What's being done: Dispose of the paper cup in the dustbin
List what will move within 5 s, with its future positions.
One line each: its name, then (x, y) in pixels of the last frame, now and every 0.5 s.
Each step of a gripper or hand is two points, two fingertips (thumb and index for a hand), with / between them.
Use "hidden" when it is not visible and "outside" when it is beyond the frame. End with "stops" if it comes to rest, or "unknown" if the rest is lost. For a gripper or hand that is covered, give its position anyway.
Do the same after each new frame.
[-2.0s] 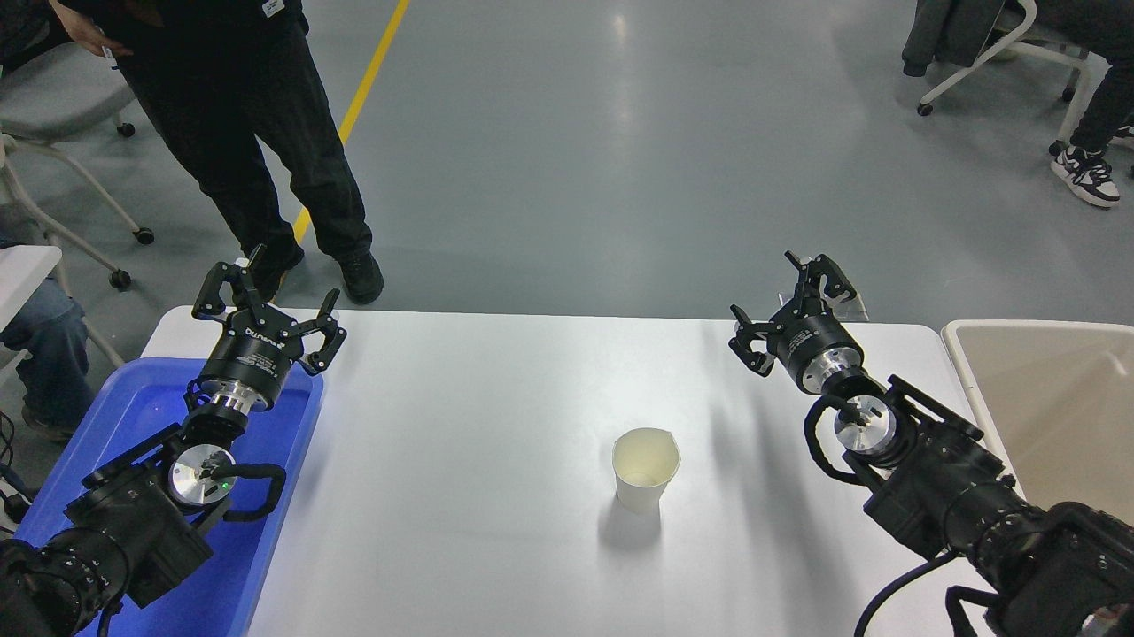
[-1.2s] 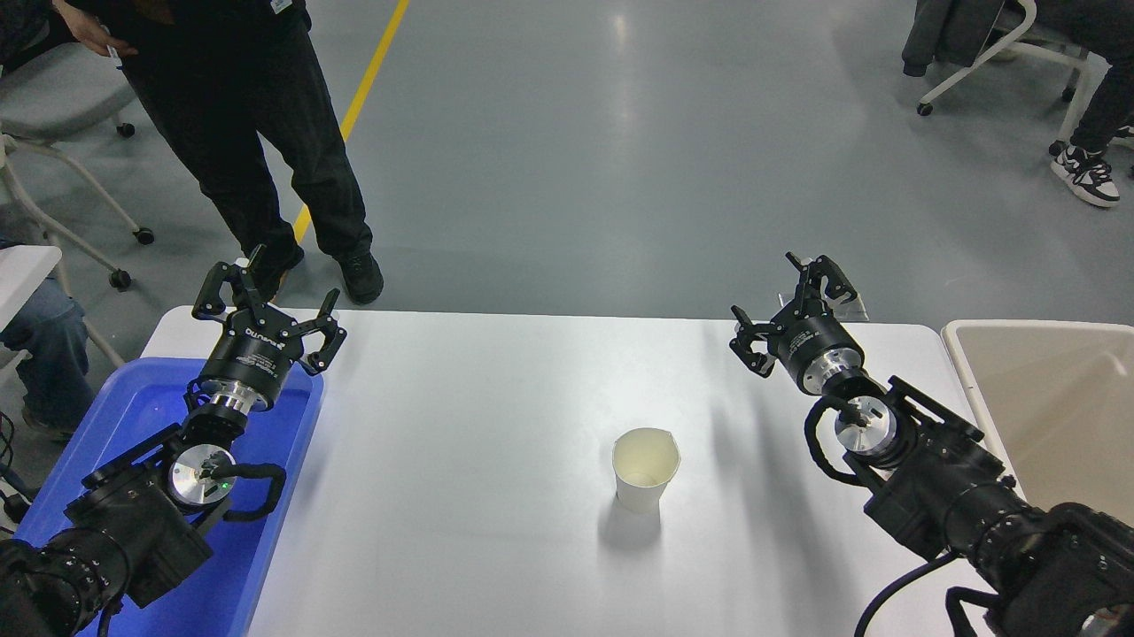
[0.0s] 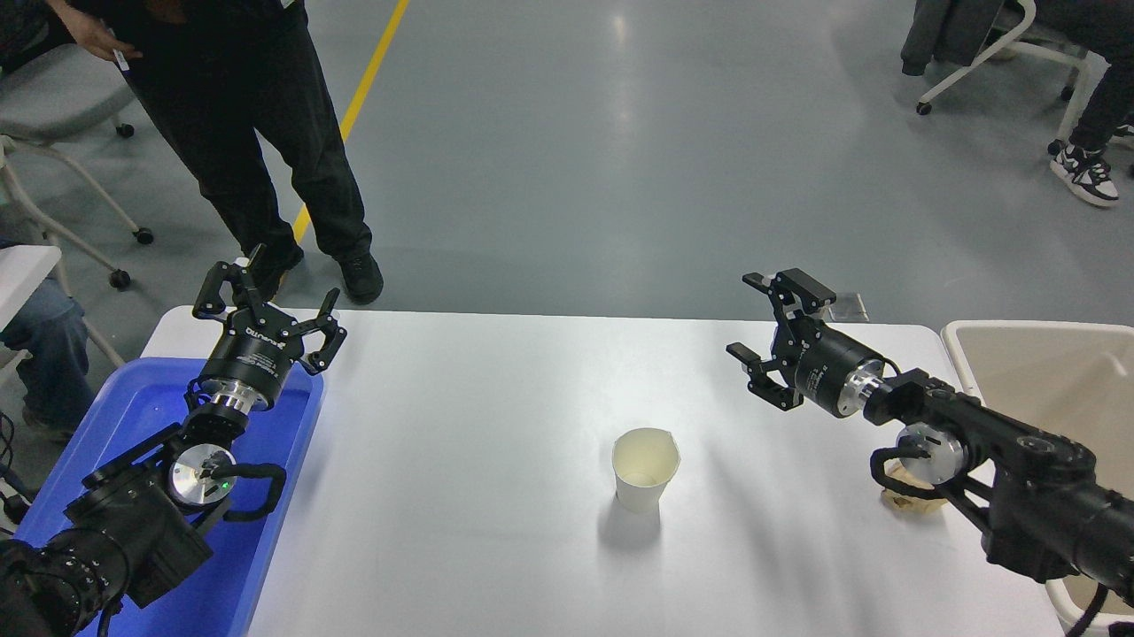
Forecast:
white paper cup: (645, 467) (645, 467) (645, 467) (644, 467) (643, 467) (636, 472) (615, 491) (615, 486) (617, 472) (662, 415) (720, 360)
left bystander's hand holding a marker: (140, 55)/(115, 60) (140, 53)/(115, 58) (140, 54)/(115, 59) (140, 56)/(115, 61) (140, 57)/(115, 63) (140, 58)/(115, 65) (138, 59)/(113, 66) (138, 60)/(113, 67) (138, 60)/(113, 67) (136, 60)/(110, 66) (91, 62)/(68, 65)
robot's right gripper: (749, 269)/(730, 333) (703, 341)/(722, 390) (679, 417)/(715, 441) (654, 440)/(692, 456) (638, 448)/(677, 460) (629, 458)/(648, 462) (636, 467)/(636, 467) (635, 463)/(635, 463) (637, 451)/(637, 451) (683, 394)/(683, 394) (749, 330)/(749, 330)

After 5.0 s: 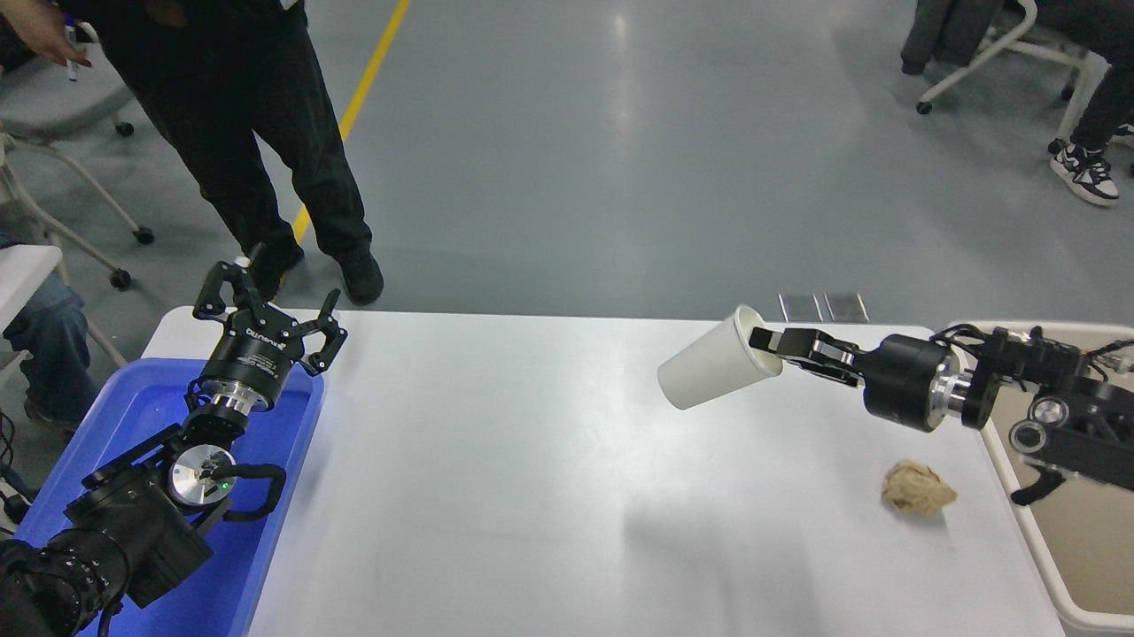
white paper cup: (721, 359) (787, 317) (927, 260) (1092, 263) (1130, 331) hidden (1125, 465) (1118, 482) hidden hidden hidden
left bystander's hand holding a marker: (90, 62)/(67, 65) (113, 66)/(103, 80) (123, 81)/(111, 99) (170, 81)/(161, 103) (175, 78)/(165, 96) (210, 52)/(202, 69) (225, 51)/(216, 71) (361, 58)/(347, 72) outside outside outside
robot's right gripper: (751, 329)/(751, 329) (813, 291)/(813, 291) (962, 248)/(962, 248) outside outside outside outside outside outside outside (1079, 292)/(1038, 356)

